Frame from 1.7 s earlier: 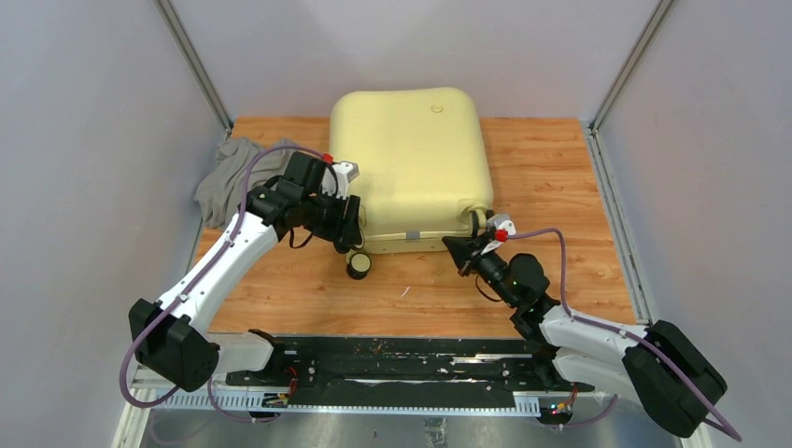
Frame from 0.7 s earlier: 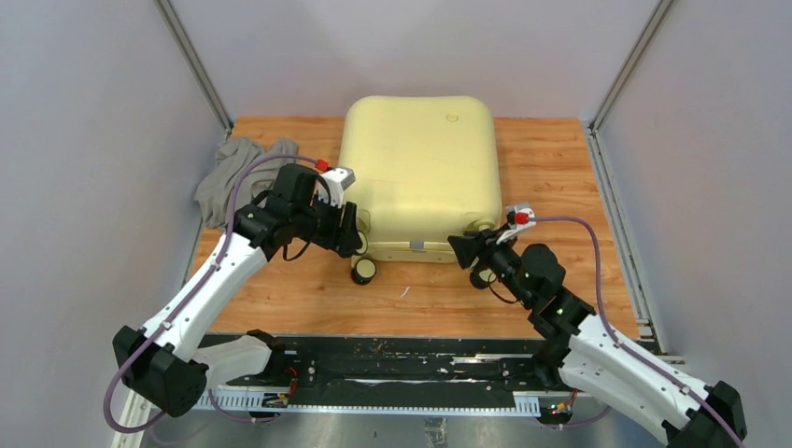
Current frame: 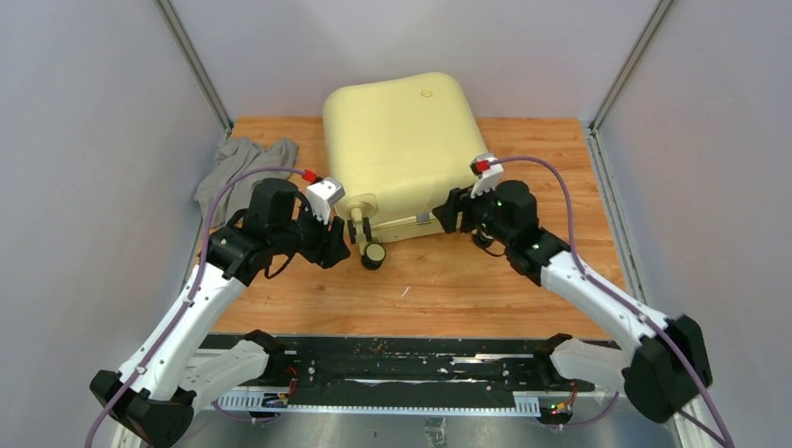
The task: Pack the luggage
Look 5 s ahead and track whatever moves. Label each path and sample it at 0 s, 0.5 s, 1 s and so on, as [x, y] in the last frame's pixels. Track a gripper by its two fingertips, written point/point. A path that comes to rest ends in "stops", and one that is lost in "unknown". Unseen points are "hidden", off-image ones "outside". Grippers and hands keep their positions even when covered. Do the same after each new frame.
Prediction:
robot's left gripper: [335, 241]/[350, 252] [346, 230]/[373, 247] [355, 223]/[382, 236] [360, 225]/[377, 231] [360, 223]/[378, 229] [359, 221]/[377, 227] [359, 220]/[377, 226] [362, 220]/[379, 225] [365, 221]/[382, 226] [345, 195]/[372, 215] [348, 198]/[339, 239]
robot's right gripper: [434, 209]/[453, 202] [458, 250]/[480, 244] [462, 234]/[483, 230] [460, 222]/[476, 219] [462, 216]/[470, 215] [464, 212]/[466, 211] [460, 212]/[462, 212] [414, 223]/[416, 222] [356, 244]/[356, 244] [392, 261]/[406, 254] [424, 247]/[441, 243]

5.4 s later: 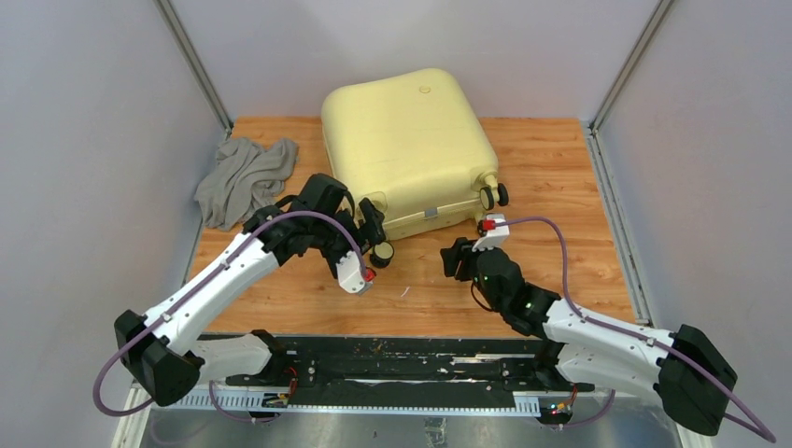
pale yellow hard-shell suitcase: [410, 155] [410, 155] [405, 176] [394, 172] [387, 163] [385, 159] [384, 156] [384, 154] stops
robot's left gripper: [380, 214]/[352, 239] [382, 221]/[368, 231] [404, 258]/[390, 269] [432, 249]/[420, 263] [420, 220]/[411, 235] [422, 209]/[413, 225] [424, 202]/[415, 219] [425, 198]/[417, 215] [427, 195]/[420, 212] [440, 187]/[436, 205] [446, 186]/[445, 204]
robot's right gripper: [443, 248]/[461, 246] [468, 245]/[484, 248] [469, 238]/[484, 241] [462, 221]/[478, 222] [440, 245]/[453, 238] [421, 228]/[429, 217] [417, 225]/[423, 216] [421, 217]/[421, 216] [425, 217]/[425, 217] [435, 217]/[435, 217] [427, 229]/[427, 229]

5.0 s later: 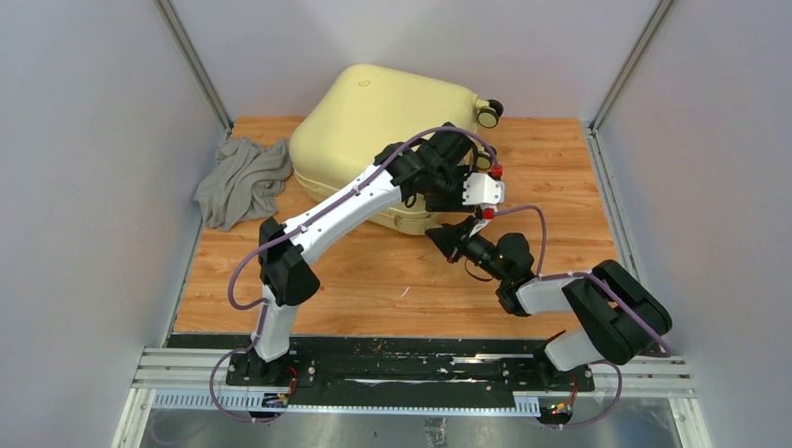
pale yellow hard-shell suitcase: [386, 150] [381, 150] [375, 150] [369, 151] [360, 152] [360, 153] [360, 155] [358, 155] [355, 156] [353, 158] [352, 161]
robot's left gripper: [447, 185]/[447, 203] [453, 173]/[455, 192] [452, 178]/[455, 196] [452, 177]/[457, 195] [449, 172]/[455, 190] [448, 173]/[454, 190] [447, 174]/[454, 191] stops
robot's right gripper: [425, 230]/[425, 230] [423, 240]/[426, 238] [433, 221]/[450, 212] [433, 216]/[445, 211] [432, 210]/[435, 209] [431, 212]/[431, 212] [422, 233]/[426, 230] [426, 219]/[447, 205] [427, 212]/[432, 209] [426, 215]/[426, 215] [430, 217]/[433, 215]

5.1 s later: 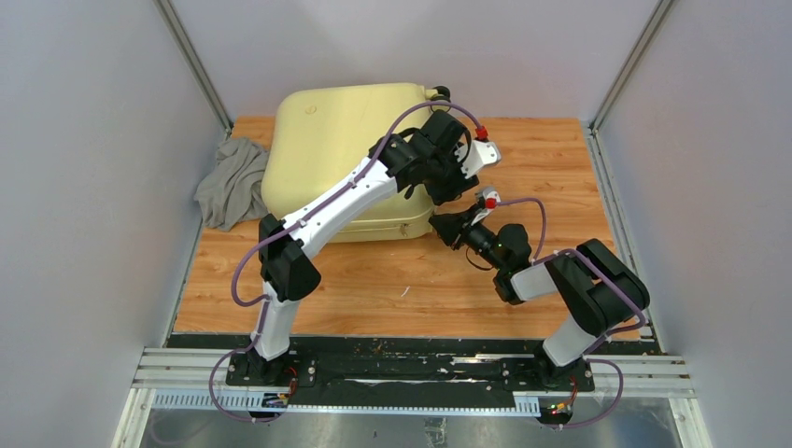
pale yellow hard-shell suitcase: [351, 162] [350, 162] [350, 162] [350, 164] [349, 167] [348, 170] [346, 171] [343, 172] [342, 175] [348, 178] [358, 183]
robot's left gripper: [446, 180]/[454, 197] [445, 179]/[453, 196] [445, 179]/[453, 196] [446, 178]/[454, 195] [447, 183]/[455, 199] [448, 183]/[456, 199] [446, 181]/[455, 197] [445, 182]/[453, 199] [443, 189]/[451, 205] [449, 186]/[458, 202] [456, 162]/[475, 199]
robot's right gripper: [430, 217]/[433, 215] [427, 217]/[427, 217] [410, 228]/[410, 228] [430, 233]/[448, 217] [424, 221]/[436, 208] [427, 233]/[441, 220] [429, 220]/[433, 216] [428, 220]/[428, 220] [419, 232]/[419, 232] [406, 244]/[407, 244] [428, 249]/[446, 236]

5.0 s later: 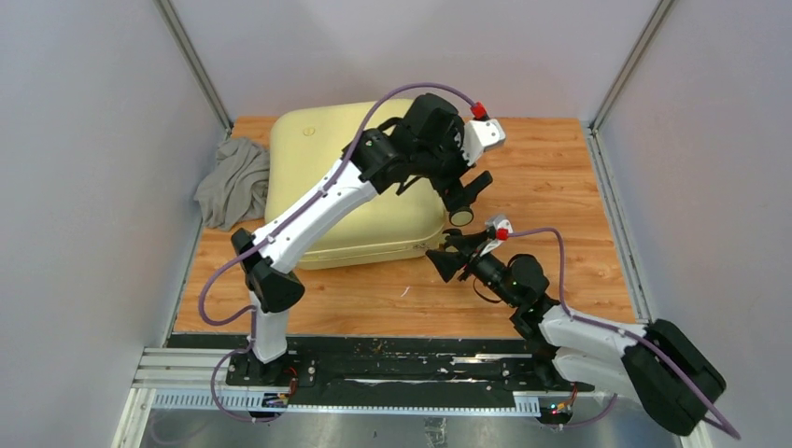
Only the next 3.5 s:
pale yellow hard-shell suitcase: [358, 183] [359, 183] [396, 181] [443, 178] [462, 173] [472, 167] stops
robot's left gripper: [457, 163]/[475, 199] [271, 132]/[301, 146] [229, 188]/[257, 193] [312, 179]/[339, 188] [273, 204]/[305, 209] [291, 227]/[319, 234] [284, 214]/[315, 221] [286, 215]/[319, 223]
robot's right gripper: [427, 249]/[445, 236] [464, 237]/[491, 231] [487, 236]/[518, 236] [514, 233]/[546, 241] [528, 229]/[561, 242] [537, 232]/[572, 246] [530, 229]/[565, 236] [522, 228]/[557, 229]

